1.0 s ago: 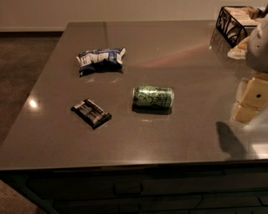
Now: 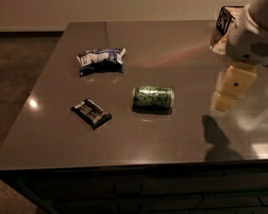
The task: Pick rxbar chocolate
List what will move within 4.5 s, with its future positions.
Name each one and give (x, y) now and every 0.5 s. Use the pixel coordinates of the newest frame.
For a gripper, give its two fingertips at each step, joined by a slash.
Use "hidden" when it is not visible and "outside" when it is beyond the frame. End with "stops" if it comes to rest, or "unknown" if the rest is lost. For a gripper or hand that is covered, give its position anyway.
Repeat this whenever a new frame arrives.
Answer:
black chocolate bar: (91, 113) (91, 113) (91, 113) (91, 113) (91, 113) (91, 113) (91, 113) (92, 112) (95, 107) (96, 101)
robot gripper: (216, 115)/(219, 88) (181, 105)/(186, 80) (145, 95)/(152, 73) (119, 97)/(129, 77) (99, 104)/(113, 84) (93, 111)/(107, 91) (86, 119)/(101, 98) (84, 121)/(96, 104) (92, 112)/(95, 106) (93, 107)/(96, 101)

